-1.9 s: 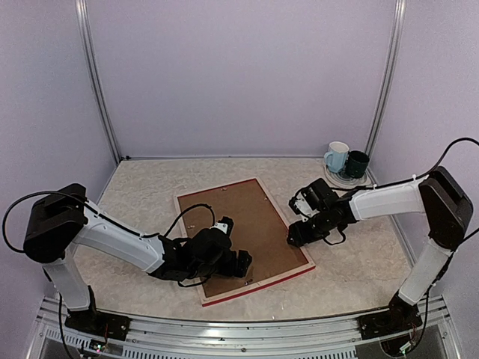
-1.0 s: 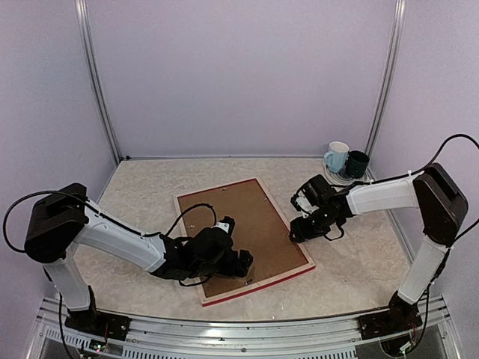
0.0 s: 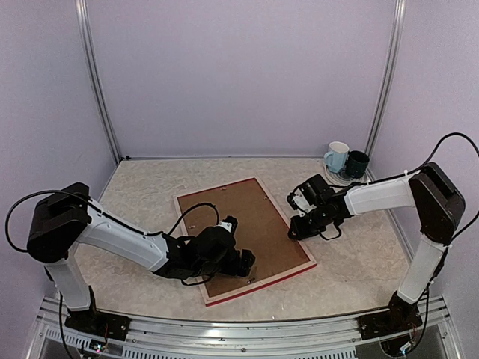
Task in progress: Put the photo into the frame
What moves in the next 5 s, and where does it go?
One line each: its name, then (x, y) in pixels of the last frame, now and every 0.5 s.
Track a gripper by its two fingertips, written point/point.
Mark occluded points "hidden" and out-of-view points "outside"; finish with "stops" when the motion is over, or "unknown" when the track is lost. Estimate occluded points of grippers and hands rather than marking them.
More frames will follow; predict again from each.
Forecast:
robot's left gripper: (225, 254)/(254, 259) (226, 250)/(255, 256) (254, 250)/(283, 258) (260, 265)/(284, 275) (268, 275)/(288, 290) (271, 278)/(284, 290) stops
robot's right gripper: (290, 235)/(296, 234) (287, 222)/(302, 219) (293, 230)/(304, 226) (292, 234)/(302, 231) (292, 237)/(301, 235) (289, 236)/(296, 234) (291, 235)/(295, 234) (288, 230)/(294, 228) (286, 232)/(293, 230) (287, 232)/(293, 230) (290, 237)/(300, 233)

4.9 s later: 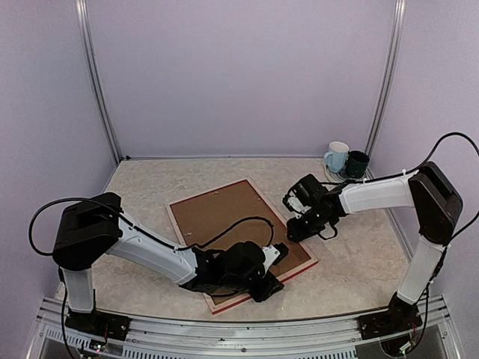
robot's right gripper: (288, 237)/(298, 233) (289, 234)/(299, 230) (288, 237)/(298, 233) (288, 234)/(298, 231) (290, 233)/(299, 231) (288, 232)/(296, 229) (291, 231)/(300, 228) (288, 236)/(297, 233) (290, 236)/(296, 234) (290, 235)/(295, 233) (287, 221)/(301, 215)

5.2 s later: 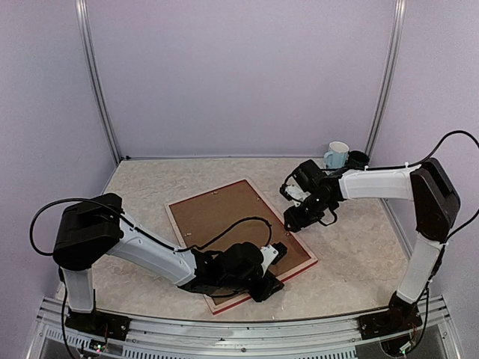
red-edged wooden picture frame: (237, 239) (238, 240) (239, 242) (239, 242) (239, 242) (239, 242) (240, 242) (245, 239) (250, 237) stops
robot's left gripper: (273, 280)/(282, 288) (275, 282)/(284, 290) (275, 273)/(283, 281) (247, 228)/(262, 236) (194, 233)/(219, 235) (171, 243)/(195, 235) (178, 247)/(200, 237) (189, 233)/(210, 224) (199, 217)/(220, 211) (188, 202)/(210, 197) (189, 210)/(212, 208)
robot's right gripper: (286, 228)/(299, 222) (289, 235)/(297, 231) (291, 234)/(295, 232) (288, 236)/(302, 229) (291, 226)/(309, 220) (285, 232)/(301, 230) (285, 238)/(300, 236) (290, 244)/(305, 242) (293, 258)/(309, 254) (300, 245)/(319, 241) (300, 248)/(320, 243)

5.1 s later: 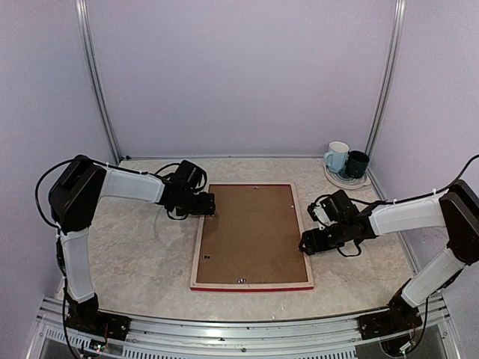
robot's left gripper: (191, 209)/(214, 208) (190, 211)/(212, 211) (190, 213)/(212, 214) (191, 214)/(210, 216) (194, 215)/(208, 216) (194, 217)/(207, 217) (193, 211)/(208, 212) (198, 215)/(209, 216) (200, 215)/(206, 215) (196, 212)/(205, 213) (184, 197)/(205, 196)

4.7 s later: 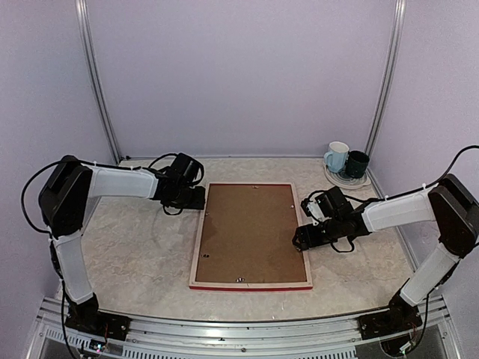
red-edged wooden picture frame: (250, 236) (250, 236) (250, 236) (249, 234) (251, 220) (251, 215) stops
robot's left gripper: (190, 202)/(204, 202) (181, 213)/(207, 213) (183, 243)/(210, 242) (195, 247)/(220, 245) (200, 232)/(227, 230) (200, 228)/(226, 227) (188, 234)/(215, 232) (186, 234)/(212, 232) (189, 231)/(213, 228) (191, 232)/(213, 230) (193, 234)/(213, 233)
robot's right gripper: (293, 242)/(312, 238) (291, 245)/(314, 240) (289, 248)/(311, 244) (284, 246)/(305, 244) (281, 230)/(303, 227) (285, 229)/(307, 226) (292, 231)/(314, 225) (295, 228)/(317, 222) (295, 232)/(317, 227) stops

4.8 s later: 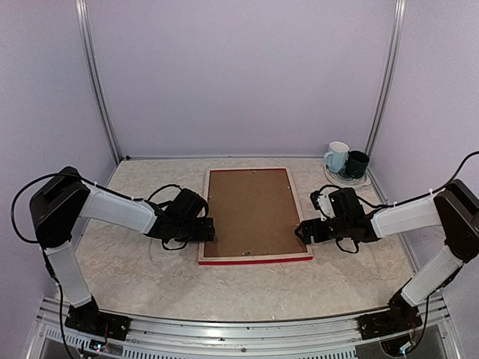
robot's left gripper: (192, 232)/(214, 231) (194, 234)/(213, 233) (192, 231)/(213, 231) (194, 232)/(214, 232) (196, 233)/(214, 233) (197, 234)/(213, 235) (196, 235)/(211, 235) (198, 235)/(209, 235) (199, 235)/(204, 235) (188, 231)/(205, 231) (182, 226)/(206, 225)

